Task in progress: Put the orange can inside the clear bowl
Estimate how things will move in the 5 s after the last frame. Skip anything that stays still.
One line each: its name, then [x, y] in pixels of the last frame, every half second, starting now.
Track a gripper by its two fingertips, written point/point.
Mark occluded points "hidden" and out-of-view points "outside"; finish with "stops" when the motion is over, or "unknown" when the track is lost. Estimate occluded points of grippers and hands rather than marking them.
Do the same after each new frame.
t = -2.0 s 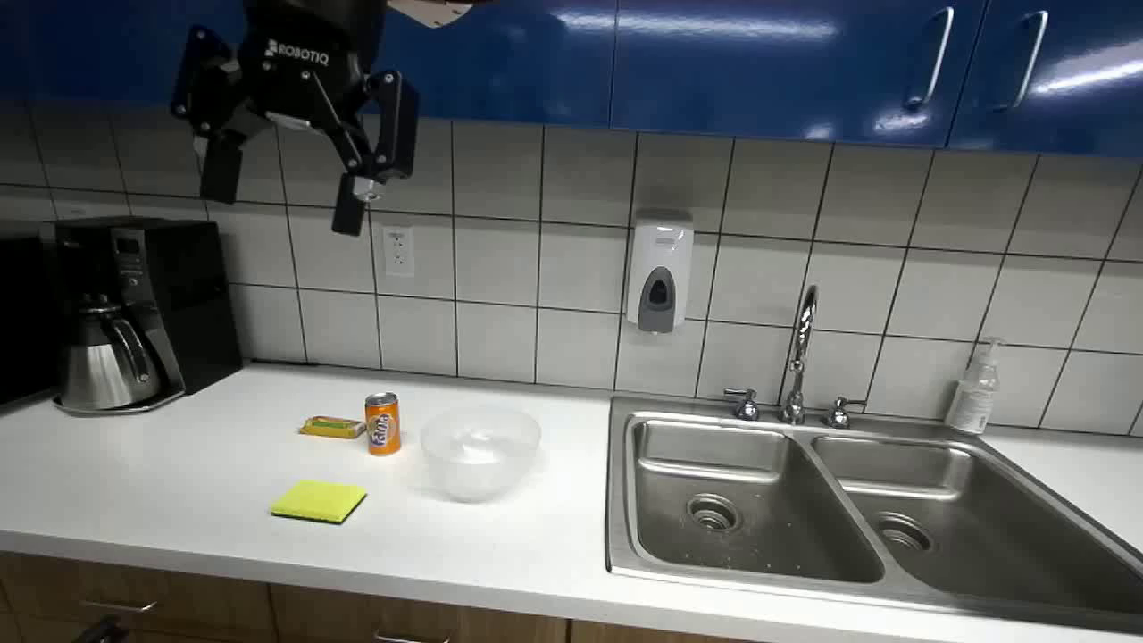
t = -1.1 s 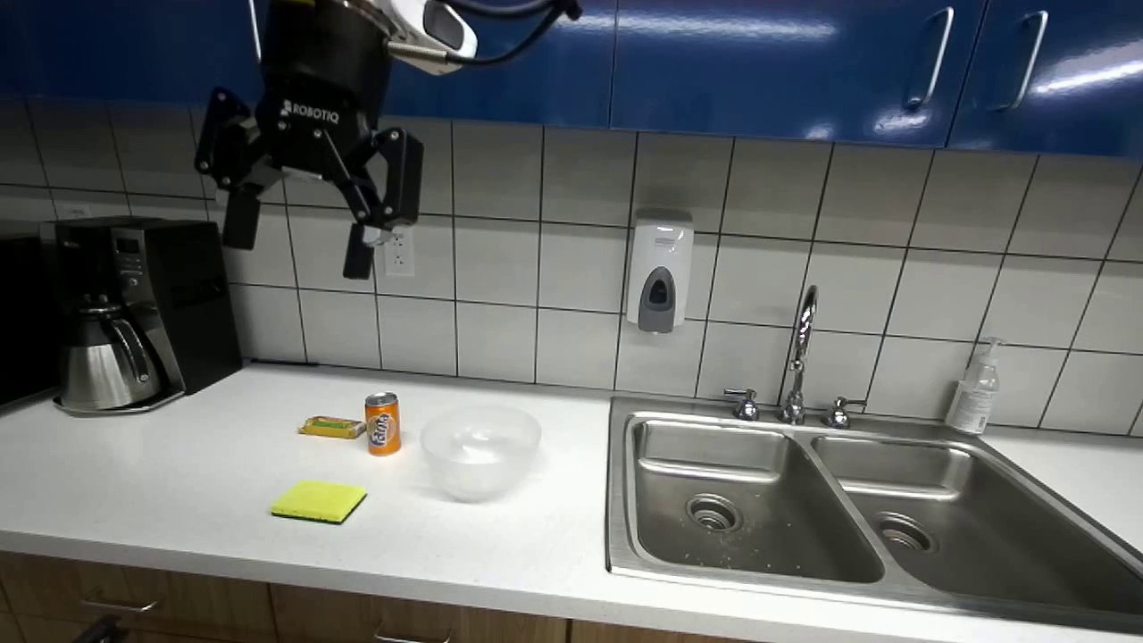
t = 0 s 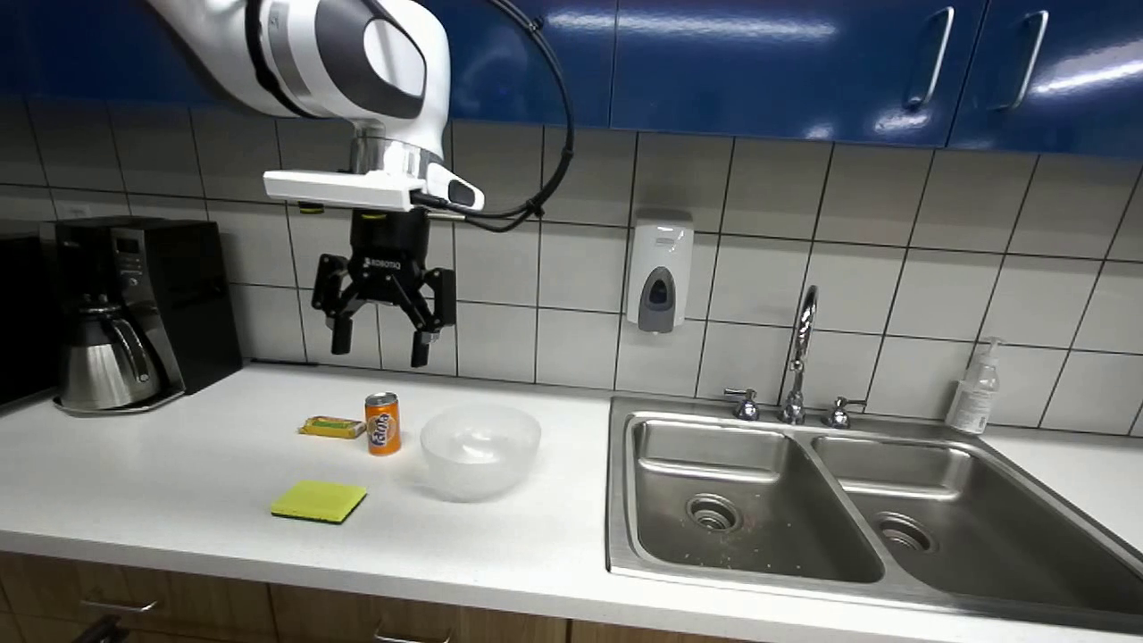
gripper: [419, 366]/[345, 355] [415, 367]/[352, 361] [406, 374]/[354, 366] [415, 383]/[368, 375] [415, 387]/[370, 380] [406, 391]/[362, 384] [408, 397]/[365, 391] [409, 397]/[366, 391] [409, 400]/[366, 394] [411, 409]/[367, 403] [408, 420]/[365, 415]

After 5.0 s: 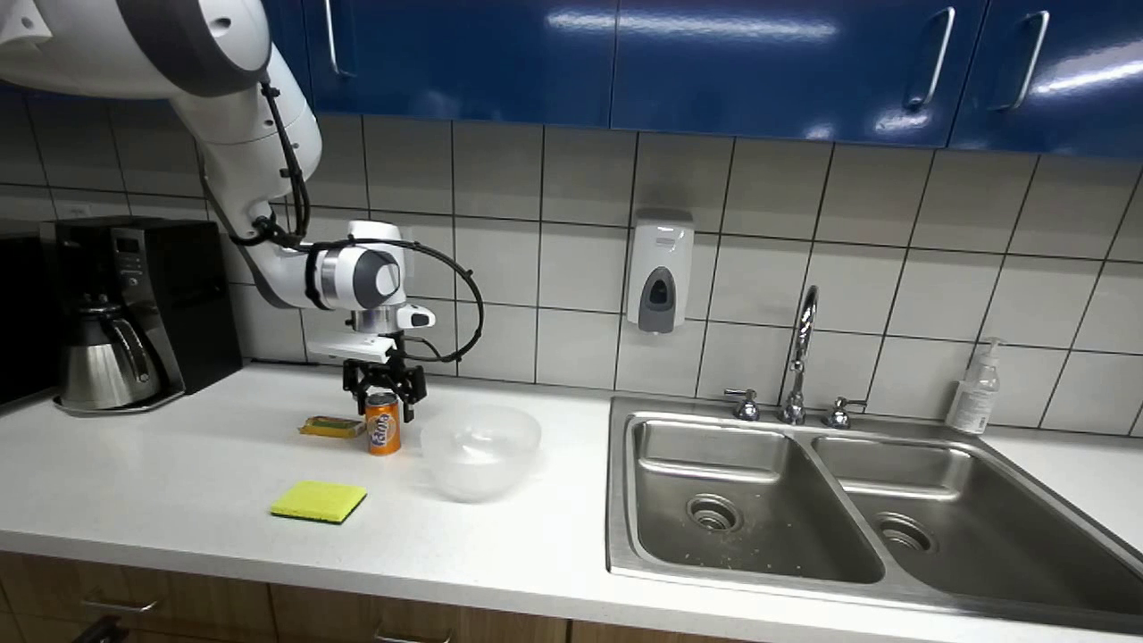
orange soda can: [382, 423] [382, 423] [383, 416] [384, 407] [385, 395] [396, 385] [447, 392] [480, 402] [478, 418] [476, 434] [475, 442]
gripper: [408, 420]/[365, 415] [397, 420]/[369, 417] [401, 411]/[373, 408] [401, 403]/[372, 399] [390, 398]/[361, 392] [404, 380]/[375, 371] [464, 380]/[438, 369] [495, 405]/[472, 393] [494, 419]/[474, 410] [485, 437]/[466, 428] [488, 442]/[463, 430]

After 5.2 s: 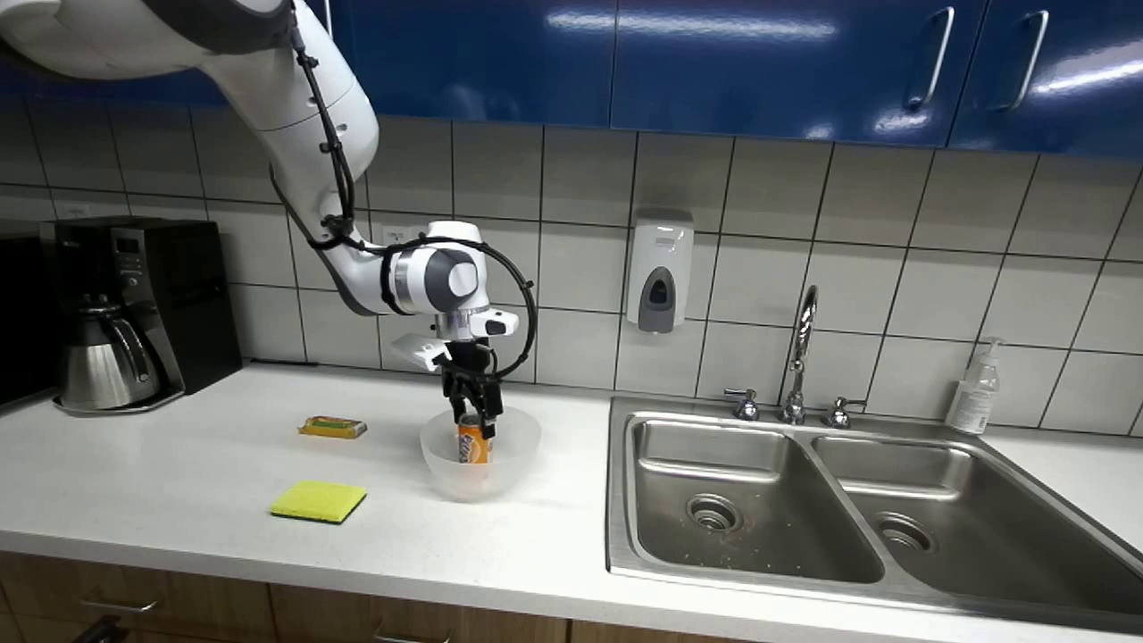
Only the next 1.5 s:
gripper: [490, 437]/[461, 424] [490, 417]/[461, 403] [469, 411]/[439, 396] [412, 427]/[380, 410]

